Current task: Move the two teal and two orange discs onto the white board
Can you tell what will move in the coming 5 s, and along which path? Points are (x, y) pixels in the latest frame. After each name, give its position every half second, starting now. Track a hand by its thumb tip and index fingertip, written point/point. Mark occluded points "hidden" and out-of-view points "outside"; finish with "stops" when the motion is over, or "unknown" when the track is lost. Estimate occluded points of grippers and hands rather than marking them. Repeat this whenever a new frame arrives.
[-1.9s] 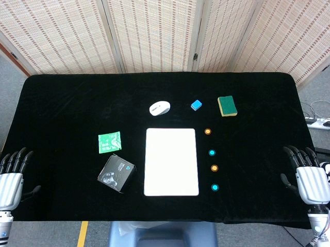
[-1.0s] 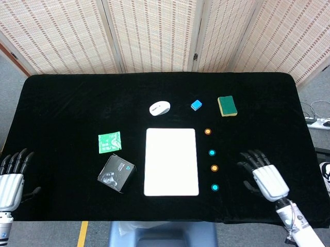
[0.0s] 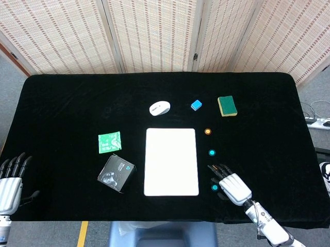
teal disc: (215, 187) (215, 187) (215, 188) (203, 181) (178, 180) (172, 181) stops
teal disc: (212, 153) (212, 153) (212, 153) (212, 153) (212, 153) hidden (212, 153) (212, 153) (212, 152) (206, 157) (190, 171)
right robot hand: (218, 193)/(212, 181) (218, 192)/(213, 182) (218, 192)/(213, 184) (206, 184)/(202, 177) (181, 183)/(175, 176) (193, 170)/(184, 155) (215, 160)/(208, 146) (215, 157)/(211, 147) (213, 156)/(210, 148) (207, 160)/(204, 153) (192, 174)/(187, 167)

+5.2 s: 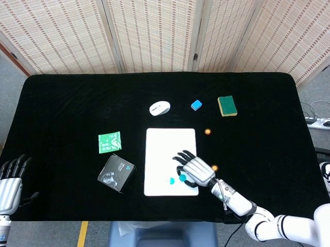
orange disc: (214, 168) (214, 168) (214, 168) hidden (214, 168) (214, 168) (214, 169) (210, 166) (188, 157) (170, 157) (168, 160)
right robot hand: (185, 181)/(179, 174) (185, 184)/(179, 178) (187, 181)/(179, 171) (205, 172)/(198, 158) (218, 177)/(213, 165) (218, 174)/(213, 164) (217, 173)/(212, 165) (212, 170)/(208, 162) (190, 161)/(186, 153) (172, 160)/(167, 152) (175, 158)/(167, 145)

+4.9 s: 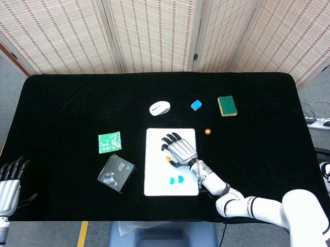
orange disc: (208, 132) (208, 132) (208, 132) (208, 132) (207, 133) (197, 139) (178, 153) (176, 158) stops
left robot hand: (37, 195)/(30, 160) (39, 194)/(31, 160) (40, 194)/(33, 160) (40, 194)/(33, 160) (39, 195)/(33, 160) (39, 195)/(32, 160) (39, 195)/(32, 160) (39, 195)/(31, 161) (39, 195)/(32, 161) (42, 192)/(35, 158) (44, 189)/(38, 155)
right robot hand: (170, 162)/(162, 150) (195, 146)/(189, 132) (211, 138)/(208, 128) (210, 137)/(208, 128) (209, 136)/(206, 129) (199, 143)/(196, 135) (180, 156)/(176, 149) (178, 162)/(172, 155) (181, 160)/(174, 150) (212, 150)/(208, 131) (247, 150)/(247, 121)

